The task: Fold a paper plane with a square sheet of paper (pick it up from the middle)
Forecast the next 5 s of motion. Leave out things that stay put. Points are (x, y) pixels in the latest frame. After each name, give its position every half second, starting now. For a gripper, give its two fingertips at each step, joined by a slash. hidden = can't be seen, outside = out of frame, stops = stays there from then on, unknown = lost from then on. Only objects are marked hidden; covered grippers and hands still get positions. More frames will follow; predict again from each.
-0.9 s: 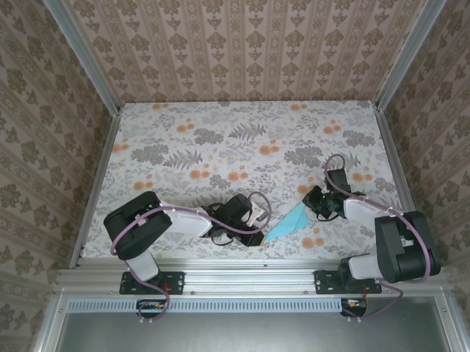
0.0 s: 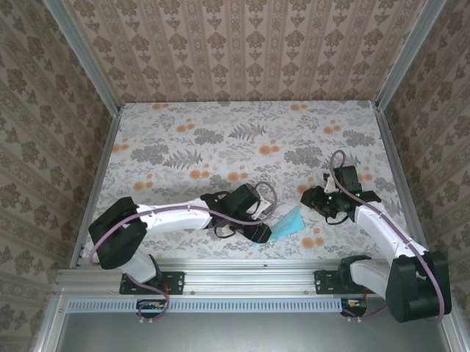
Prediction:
light blue folded paper plane: (284, 227) (284, 227) (283, 227) (281, 225) (279, 223) (276, 221) (275, 221) (274, 221) (273, 221) (272, 219) (271, 218)
robot's left gripper: (260, 232)/(268, 237) (264, 231)/(273, 239) (265, 231)/(267, 234) (262, 229)/(262, 229) stops
robot's right gripper: (301, 200)/(309, 205) (301, 207)/(309, 213) (299, 212)/(307, 218) (285, 221)/(294, 228) (278, 223)/(289, 233) (275, 222)/(285, 232) (269, 221)/(279, 230) (266, 222)/(276, 231) (265, 221)/(272, 228) (266, 226)/(270, 230) (266, 229)/(269, 231)

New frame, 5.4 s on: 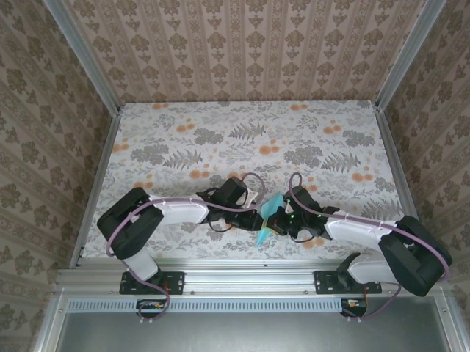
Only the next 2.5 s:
light blue folded paper plane: (270, 216) (260, 203) (254, 194) stops
robot's left gripper: (260, 226)/(262, 227) (236, 204)/(245, 205) (212, 200)/(226, 200) (211, 196)/(228, 197) (181, 175)/(206, 178) (143, 173)/(169, 172)
robot's right gripper: (266, 227)/(266, 227) (258, 205)/(258, 205) (256, 206)/(259, 205) (255, 199)/(265, 198) (269, 182)/(284, 179) (304, 169)/(329, 167)

